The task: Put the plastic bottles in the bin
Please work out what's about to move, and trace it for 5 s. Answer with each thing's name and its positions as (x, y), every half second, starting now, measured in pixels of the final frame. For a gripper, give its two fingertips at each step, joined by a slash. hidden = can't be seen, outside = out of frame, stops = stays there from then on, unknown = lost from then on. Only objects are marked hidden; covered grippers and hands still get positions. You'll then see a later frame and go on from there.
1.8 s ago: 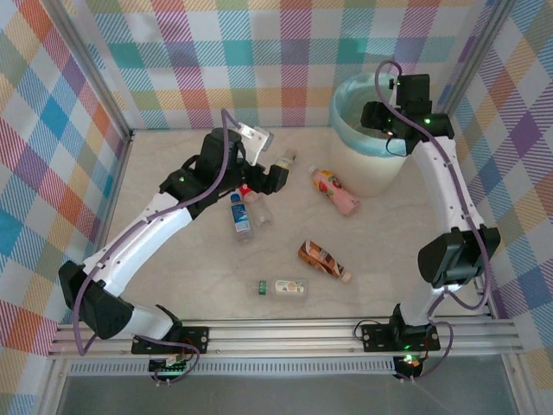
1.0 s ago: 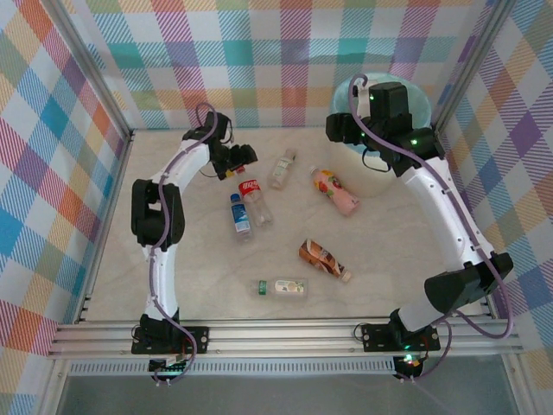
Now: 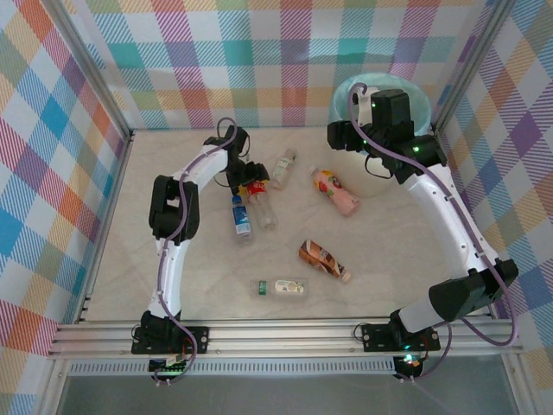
clear cola bottle with red label: (258, 199) (261, 199) (257, 166) (252, 161) (262, 172) (265, 163) (268, 155) (321, 105) (355, 103) (368, 106) (367, 115)
robot's left gripper: (247, 192)/(265, 183) (253, 187)/(264, 182) (249, 156)/(259, 151) (245, 141)/(256, 142) (258, 151)/(268, 156) (259, 153)/(268, 159) (254, 149)/(272, 161) (240, 145)/(264, 162) (235, 150)/(261, 167) (234, 153)/(261, 169) (238, 157)/(264, 172)
robot's right gripper: (333, 130)/(360, 126) (334, 129)/(361, 125) (331, 122)/(357, 118) (288, 113)/(304, 107) (262, 126)/(275, 121) (260, 132)/(268, 128) (262, 129)/(266, 127) (320, 71)/(328, 68) (381, 54)/(391, 51) (357, 73)/(365, 72) (361, 93)/(369, 93)

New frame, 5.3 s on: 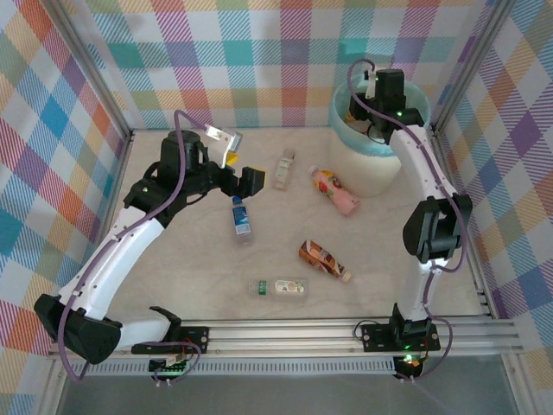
small clear bottle with white cap: (283, 169) (283, 169) (283, 169) (283, 169) (283, 169) (283, 169) (284, 169) (283, 162) (277, 137) (273, 134) (272, 142)
robot's left gripper: (239, 158)/(265, 173) (242, 160)/(267, 174) (240, 155)/(267, 169) (238, 157)/(265, 166) (240, 184)/(267, 185) (261, 169)/(285, 171) (271, 175)/(292, 178) (276, 179)/(289, 182) (269, 160)/(283, 163) (265, 153)/(278, 161) (266, 157)/(277, 168)
robot's right gripper: (357, 102)/(366, 102) (353, 109)/(367, 109) (353, 104)/(376, 109) (357, 90)/(382, 98) (333, 107)/(357, 109) (317, 129)/(342, 127) (324, 132)/(351, 127) (325, 135)/(353, 130) (321, 127)/(349, 122) (296, 123)/(316, 120) (282, 120)/(292, 117)

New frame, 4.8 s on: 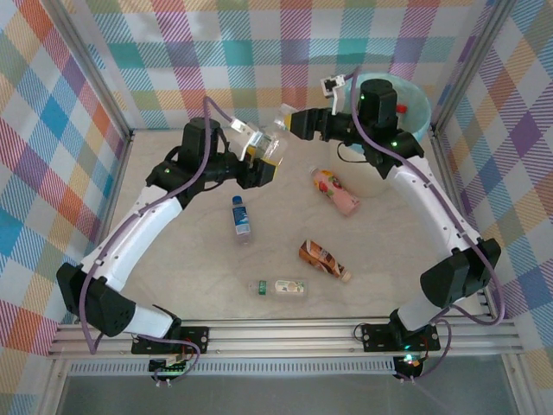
small clear bottle with white cap: (272, 141) (272, 144) (299, 127) (356, 100) (376, 111) hidden hidden hidden hidden hidden hidden
robot's left gripper: (265, 157)/(277, 167) (266, 158)/(277, 170) (254, 145)/(277, 166) (250, 147)/(274, 167) (249, 147)/(274, 166) (250, 148)/(275, 167) (249, 148)/(274, 167) (249, 148)/(274, 166) (235, 153)/(265, 164) (227, 202)/(256, 202) (229, 228)/(252, 225)
robot's right gripper: (285, 120)/(299, 118) (281, 119)/(286, 118) (295, 106)/(302, 104) (377, 74)/(391, 72) (379, 108)/(391, 104) (372, 115)/(383, 113) (366, 122)/(381, 122) (362, 123)/(385, 124) (367, 108)/(394, 111) (328, 124)/(353, 121) (320, 128)/(345, 123)

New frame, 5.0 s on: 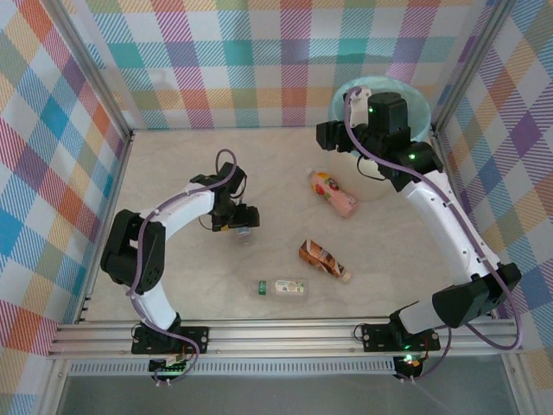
water bottle with blue label: (242, 220) (244, 206) (247, 191) (250, 179) (257, 180) (264, 181) (267, 181) (270, 174) (300, 152) (364, 122) (377, 122)
robot's left gripper: (228, 228)/(252, 225) (232, 230)/(249, 228) (231, 218)/(247, 217) (246, 190)/(261, 197) (256, 187)/(269, 199) (259, 189)/(271, 202) (259, 188)/(272, 202) (253, 183)/(272, 203) (236, 167)/(262, 192) stops
robot's right gripper: (320, 128)/(345, 123) (319, 131)/(344, 126) (318, 129)/(343, 124) (296, 134)/(314, 126) (273, 151)/(283, 141) (270, 153)/(275, 146) (272, 150)/(274, 146) (272, 145)/(275, 142) (301, 109)/(307, 105) (376, 77)/(385, 74) (376, 109)/(384, 106)

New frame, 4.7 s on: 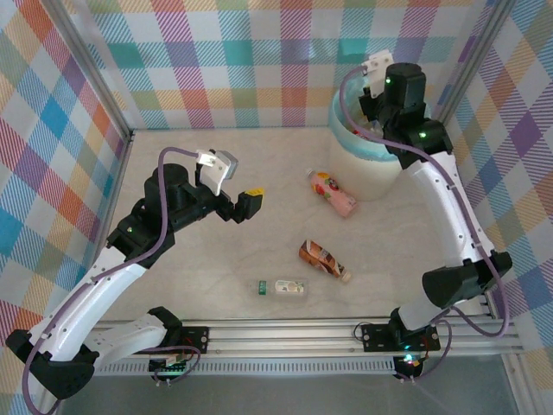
water bottle with blue label: (377, 116) (378, 125) (378, 132) (377, 134) (376, 136) hidden hidden hidden hidden hidden hidden
brown coffee bottle: (324, 261) (324, 261) (324, 261) (324, 261) (324, 261) (324, 261) (324, 261) (323, 257) (321, 246) (319, 234) (313, 209)
robot's left gripper: (234, 166)/(262, 189) (234, 168)/(262, 191) (236, 170)/(264, 192) (237, 170)/(265, 192) (243, 174)/(270, 195) (276, 198)/(291, 226) (311, 230)/(310, 260) (316, 239)/(311, 266) (316, 244)/(312, 267) (313, 241)/(310, 260) (297, 198)/(304, 217)
robot's right gripper: (375, 86)/(384, 82) (380, 114)/(387, 111) (387, 121)/(394, 120) (377, 127)/(392, 126) (381, 111)/(400, 112) (376, 117)/(394, 118) (377, 123)/(398, 122) (377, 126)/(399, 124) (376, 129)/(400, 127) (374, 126)/(397, 123) (359, 123)/(380, 118)

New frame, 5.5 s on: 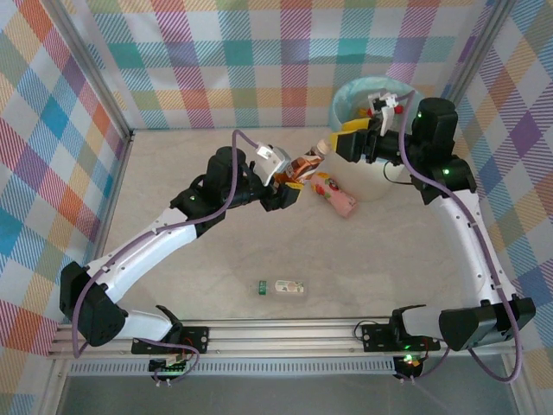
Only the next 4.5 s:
brown coffee bottle: (302, 168) (302, 168) (318, 157) (358, 130) (390, 110) (384, 118) (379, 126) hidden hidden hidden
robot's left gripper: (287, 170)/(300, 185) (290, 167)/(302, 183) (285, 161)/(304, 184) (275, 155)/(298, 179) (269, 157)/(293, 182) (268, 161)/(292, 186) (268, 161)/(292, 186) (267, 161)/(291, 186) (267, 161)/(291, 186) (267, 176)/(288, 202)
robot's right gripper: (330, 137)/(341, 128) (319, 145)/(325, 137) (319, 141)/(321, 137) (350, 107)/(358, 105) (388, 89)/(398, 87) (385, 105)/(394, 102) (381, 124)/(391, 121) (377, 128)/(392, 125) (372, 120)/(396, 120) (371, 113)/(389, 114)

